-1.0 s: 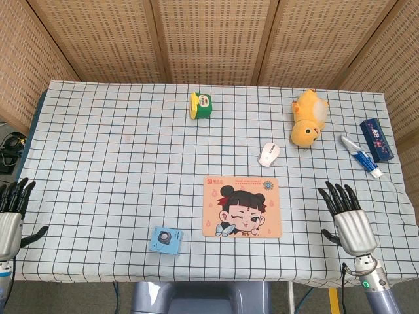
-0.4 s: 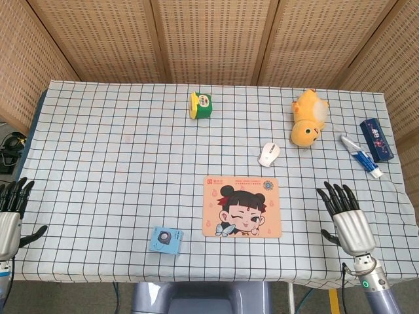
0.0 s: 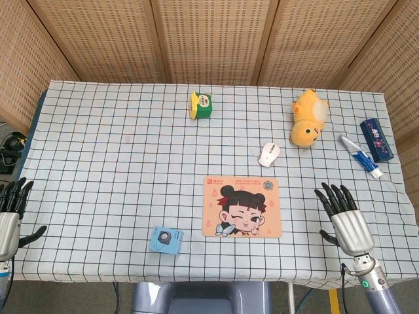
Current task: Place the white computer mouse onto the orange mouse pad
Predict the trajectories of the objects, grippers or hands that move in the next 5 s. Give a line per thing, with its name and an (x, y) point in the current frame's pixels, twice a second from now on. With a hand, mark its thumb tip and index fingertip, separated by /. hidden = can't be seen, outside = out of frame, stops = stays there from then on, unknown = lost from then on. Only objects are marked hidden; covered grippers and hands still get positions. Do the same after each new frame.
left hand: (46, 227)/(33, 182) (43, 224)/(29, 179) (41, 221)/(27, 177) (39, 219)/(24, 175) stops
right hand: (320, 232)/(315, 190) (314, 210)/(304, 171) (312, 177)/(297, 148) (297, 171)/(282, 145) (288, 168)/(270, 143) (285, 168)/(266, 145) (281, 169)/(263, 146) (277, 166)/(261, 145) (272, 165)/(258, 145) (270, 165)/(255, 145) (267, 164)/(255, 147)

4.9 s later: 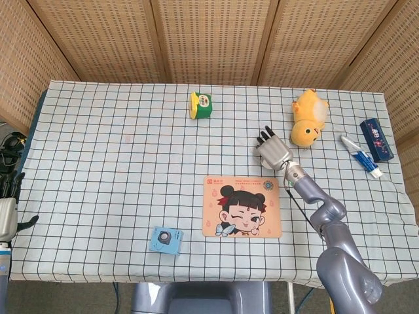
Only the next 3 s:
white computer mouse: (270, 156) (264, 156) (253, 166) (247, 186) (243, 200) stops
left hand: (38, 216)/(24, 173) (39, 216)/(25, 173) (43, 218)/(30, 174) (45, 219)/(33, 175) stops
right hand: (268, 164)/(256, 147) (261, 164)/(249, 148) (251, 173)/(238, 161) (244, 194)/(232, 185) (239, 207)/(228, 199) (241, 211)/(225, 197) (280, 204)/(262, 176)

